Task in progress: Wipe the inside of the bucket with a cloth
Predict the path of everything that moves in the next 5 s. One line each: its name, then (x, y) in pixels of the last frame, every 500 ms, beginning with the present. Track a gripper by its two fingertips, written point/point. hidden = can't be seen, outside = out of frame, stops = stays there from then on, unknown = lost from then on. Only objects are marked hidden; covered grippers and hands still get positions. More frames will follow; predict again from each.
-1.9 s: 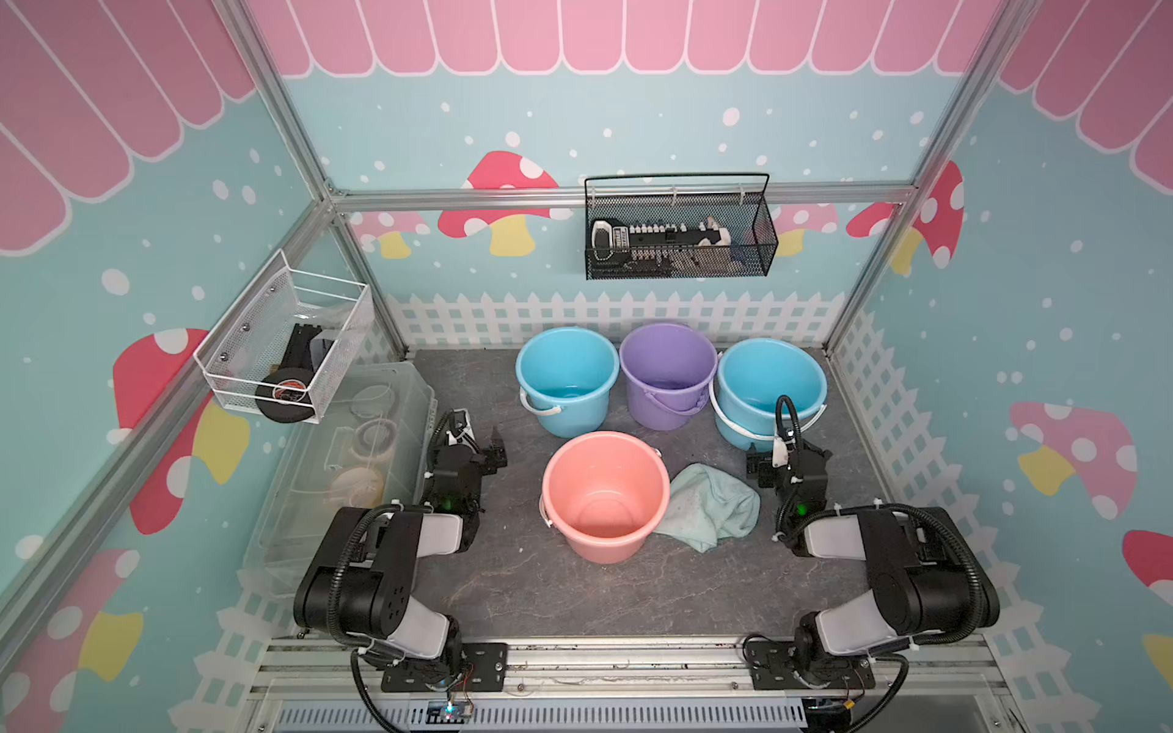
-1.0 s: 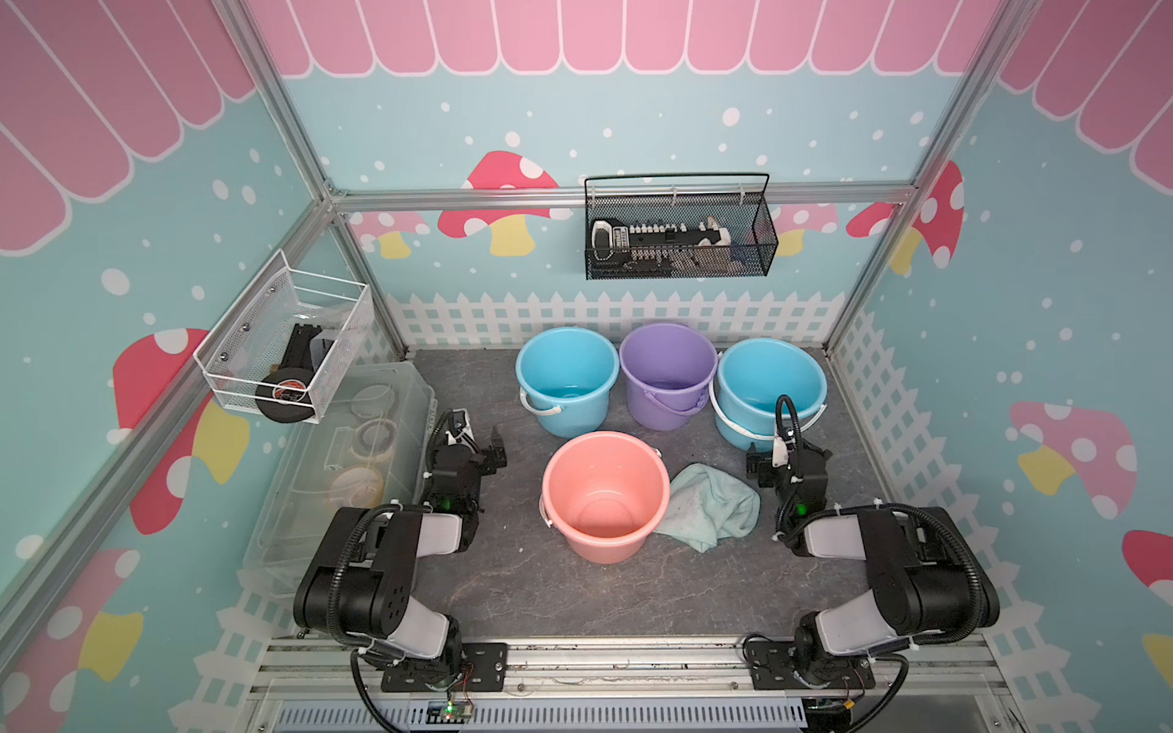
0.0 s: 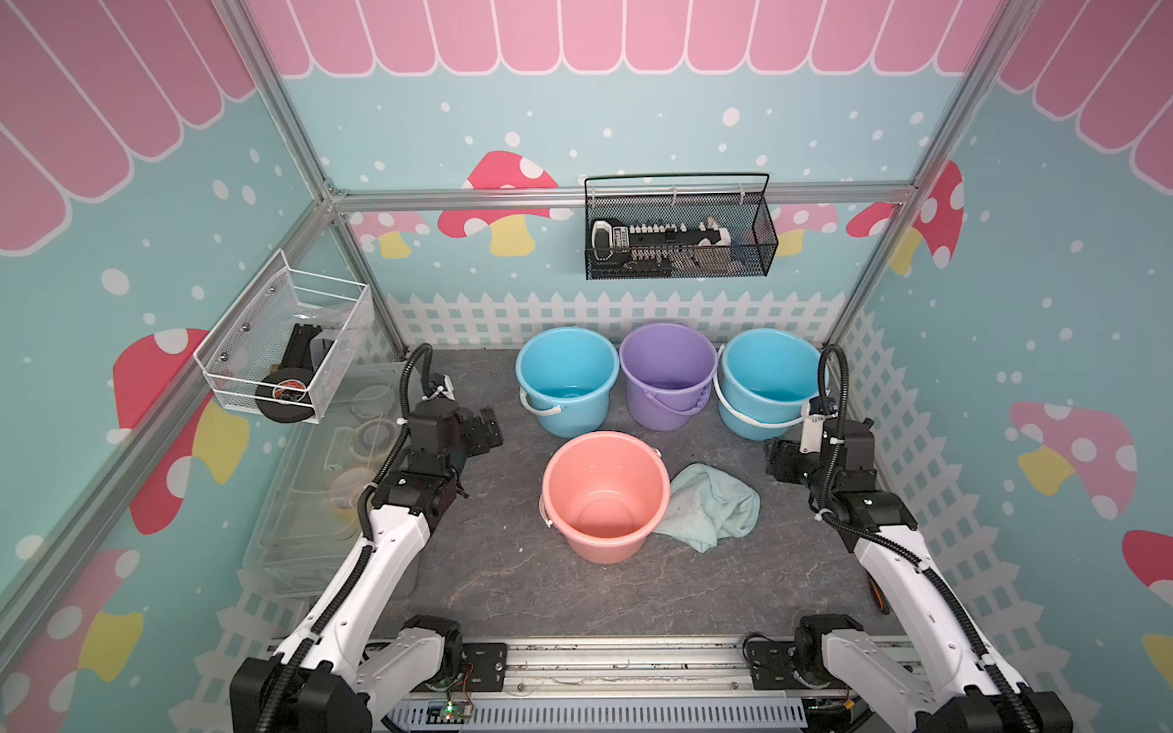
light green cloth: (707, 506) (707, 506) (707, 506) (710, 501) (713, 493) (723, 440) (733, 406) (668, 404) (621, 440) (606, 479) (603, 502)
robot's left gripper: (442, 423)/(492, 411) (446, 442)/(495, 431) (445, 444)/(494, 432) (445, 445)/(495, 433) (446, 445)/(495, 433) (468, 449)/(512, 439) (523, 460)/(553, 454) (545, 481)/(562, 478) (553, 480)/(558, 479) stops
robot's right gripper: (766, 442)/(800, 447) (724, 471)/(749, 472) (704, 473)/(725, 468) (706, 467)/(718, 465) (720, 454)/(721, 454) (746, 400)/(747, 399) (756, 330)/(758, 330) (690, 315)/(692, 315) (614, 365)/(616, 364) (605, 435)/(606, 434) (599, 502)/(604, 500)

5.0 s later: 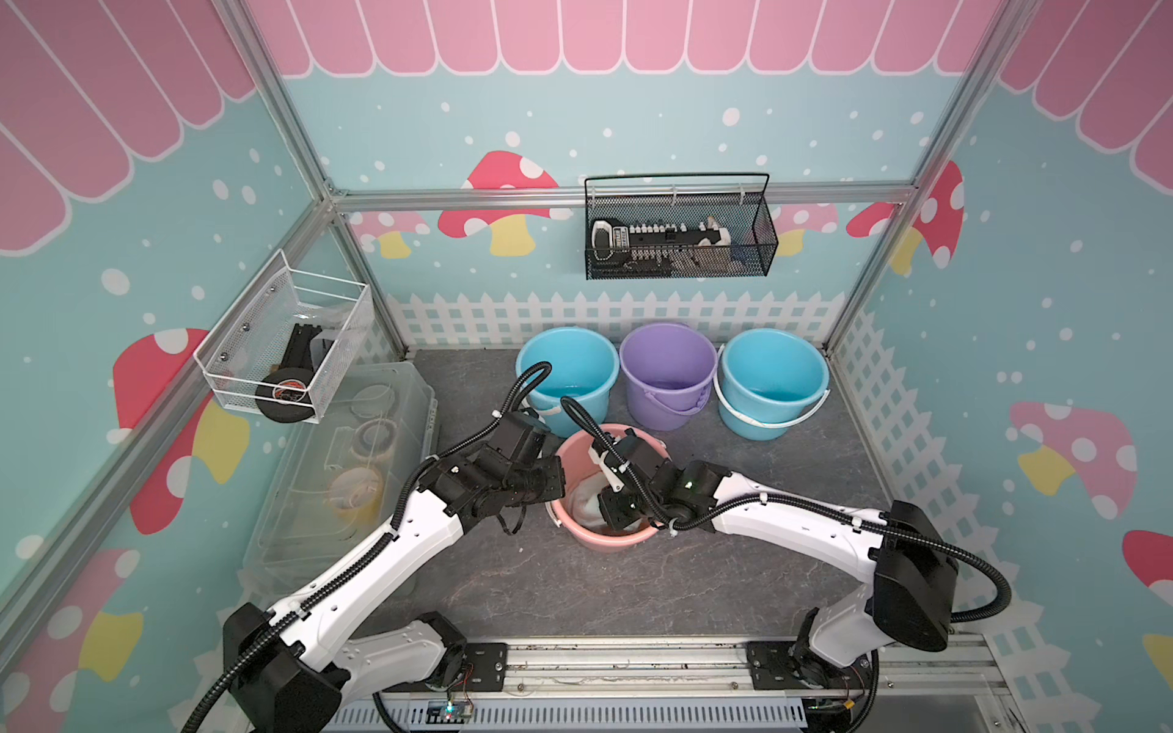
pink bucket: (610, 486) (621, 500) (627, 513) (632, 524) (629, 528) (631, 528) (632, 529) (629, 532) (618, 534) stops
light green cloth: (603, 502) (609, 513) (612, 522) (607, 517) (609, 519) (615, 524) (619, 529) (618, 533) (612, 538) (605, 542) (606, 529)
robot's left gripper: (558, 479)/(563, 479) (566, 486)/(571, 486) (571, 491)/(576, 492) (580, 496)/(584, 498) (575, 500)/(580, 502) (574, 500)/(579, 502) (572, 503)/(585, 507) stops
robot's right gripper: (599, 502)/(604, 500) (604, 508)/(625, 490) (633, 529)/(632, 497) (625, 537)/(610, 506) (609, 511)/(608, 510) (623, 499)/(622, 498) (633, 510)/(633, 509) (630, 509)/(629, 508) (622, 535)/(622, 534) (596, 527)/(595, 526) (616, 499)/(616, 498)

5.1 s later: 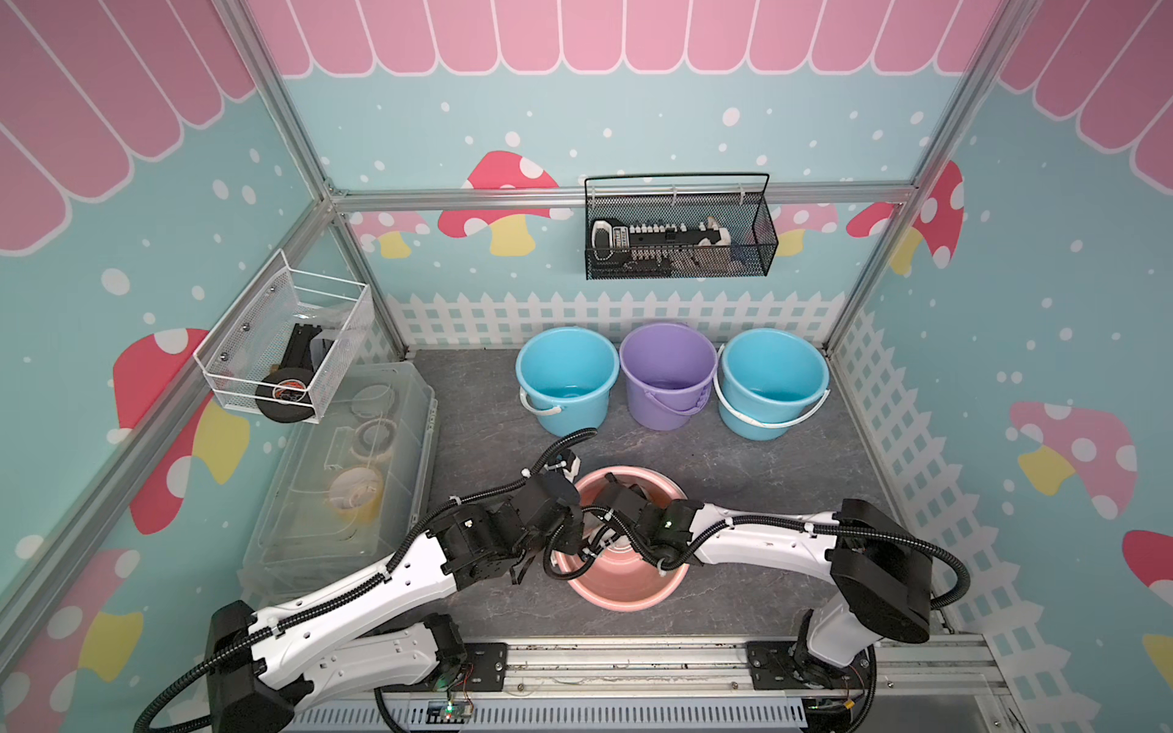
pink bucket: (623, 539) (625, 546) (621, 544) (627, 546) (638, 553) (631, 555) (629, 552) (631, 556) stops
light green cloth: (607, 526) (625, 558) (621, 564) (623, 537) (653, 557) (642, 558) (632, 542) (641, 564) (623, 572) stops
robot's right gripper: (625, 503)/(624, 502) (640, 553)/(639, 552) (613, 548)/(612, 547) (617, 512)/(617, 511) (638, 532)/(638, 531) (623, 555)/(622, 554) (624, 519)/(624, 518) (634, 556)/(634, 554) (602, 554)/(601, 553) (614, 515)/(614, 513) (650, 558)/(649, 557)

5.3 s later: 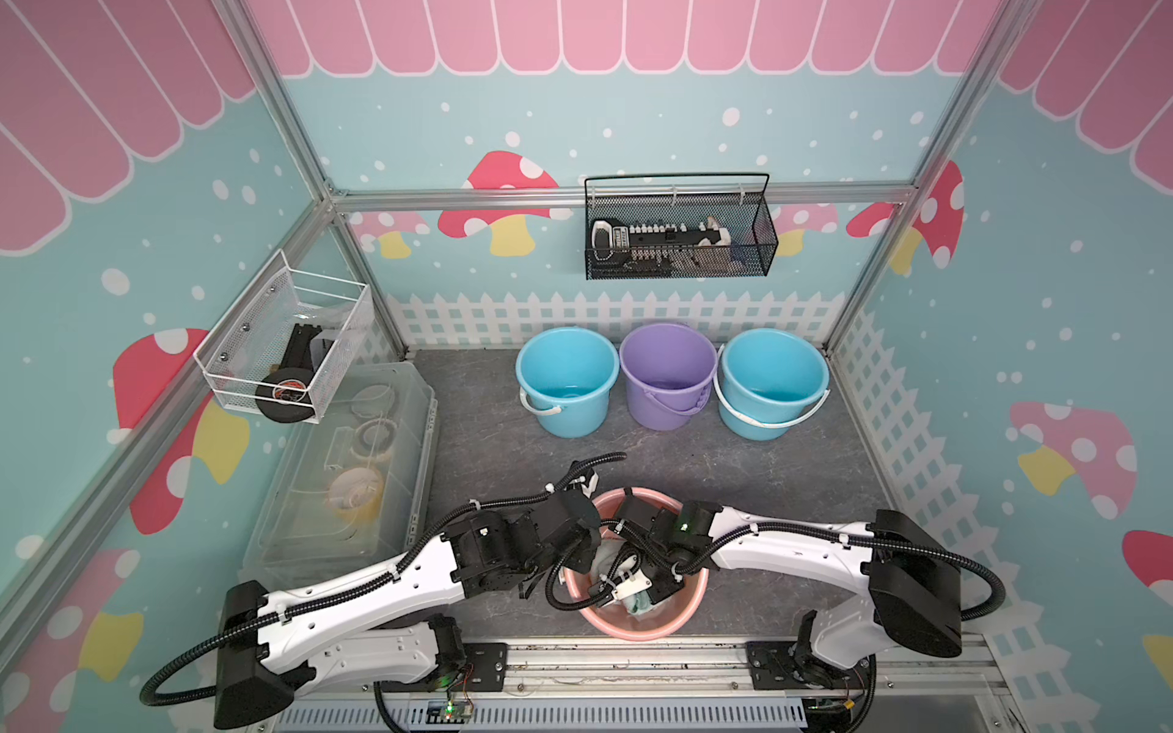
light green cloth: (627, 575) (629, 560) (630, 558) (632, 560) (634, 550) (634, 556) (639, 558) (638, 530) (641, 523) (648, 547) (646, 549)
robot's right gripper: (632, 584)/(631, 583) (602, 537)/(602, 535) (642, 529)/(641, 528) (626, 573)/(626, 571) (626, 517)/(626, 516) (660, 553)/(659, 552) (626, 551)/(626, 549) (648, 494)/(647, 493) (635, 499)/(634, 498) (633, 519)/(632, 519) (650, 504)/(649, 503)

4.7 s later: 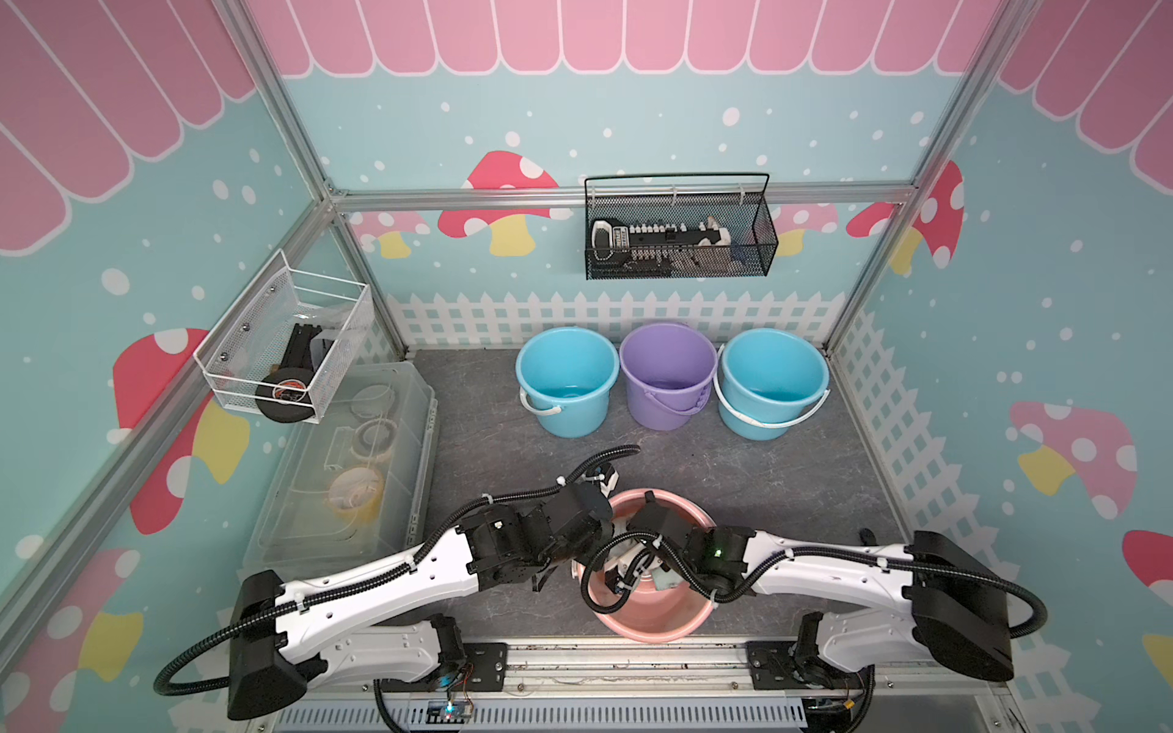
pink bucket: (651, 564) (647, 557) (642, 551) (636, 559) (640, 549) (641, 544) (638, 544) (629, 526) (635, 531) stops
light green cloth: (651, 561) (643, 541) (635, 529) (629, 566) (634, 559) (645, 552) (643, 552) (624, 541) (633, 541) (641, 553) (642, 550)
robot's left gripper: (604, 525)/(610, 528) (598, 515)/(604, 518) (596, 513)/(602, 516) (590, 519)/(596, 522) (592, 511)/(598, 514) (591, 510)/(598, 512) (592, 511)/(598, 513) (582, 499)/(589, 501) (590, 504)/(597, 506) stops
robot's right gripper: (637, 520)/(637, 519) (659, 494)/(659, 493) (651, 504)/(650, 504) (631, 528)/(631, 527) (645, 520)/(644, 519) (669, 515)/(668, 513) (669, 537)/(668, 536) (650, 527)/(649, 526) stops

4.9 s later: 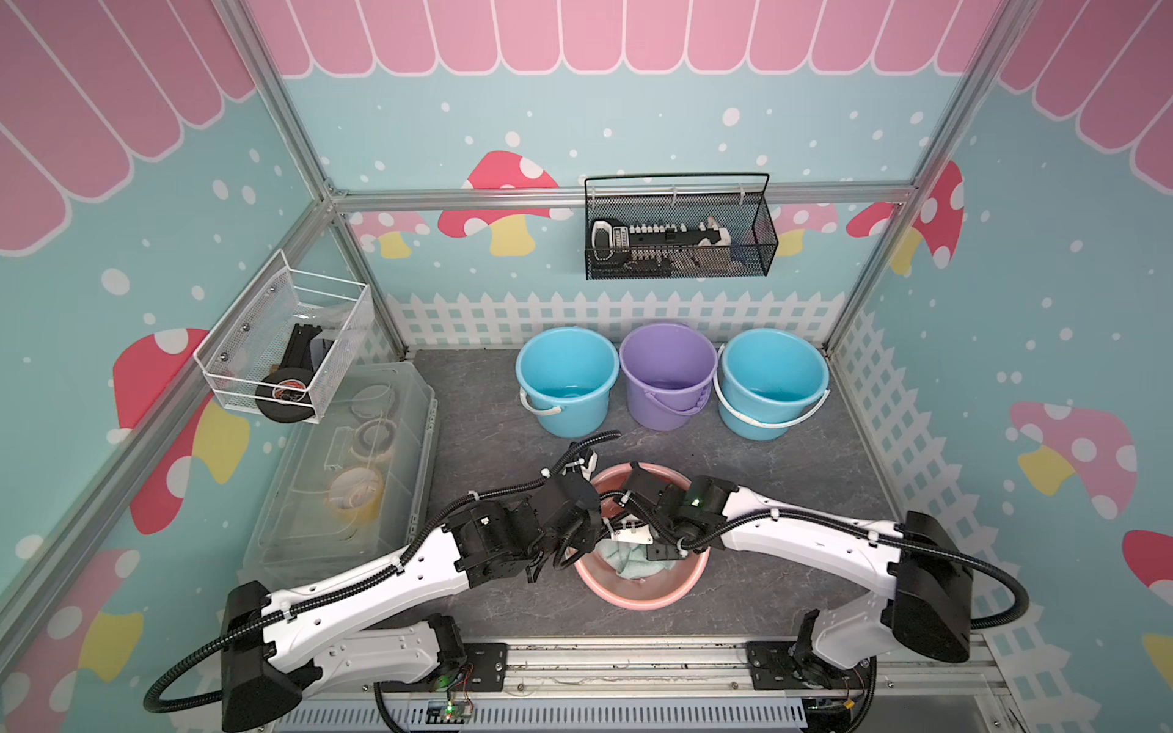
pink bucket: (640, 537) (662, 509) (663, 519) (646, 524) (633, 526) (630, 527) (627, 526) (625, 527) (623, 519) (620, 511) (623, 509)
light green cloth: (638, 553) (658, 535) (658, 549) (649, 550) (637, 558) (625, 554) (615, 548) (612, 547) (612, 541) (609, 531) (610, 523)
robot's left gripper: (590, 506)/(596, 508) (606, 487)/(612, 488) (609, 493)/(615, 494) (590, 501)/(596, 503) (583, 499)/(589, 501) (581, 504)/(587, 505) (577, 506)/(583, 507) (576, 508)/(582, 509) (576, 502)/(582, 503) stops
robot's right gripper: (651, 528)/(651, 527) (672, 529)/(672, 527) (666, 554)/(666, 552) (663, 538)/(664, 536) (648, 556)/(649, 555) (627, 558)/(628, 557) (622, 556)/(623, 555) (595, 565)/(596, 565) (587, 542)/(588, 542) (581, 524)/(583, 524) (586, 520)/(587, 520)

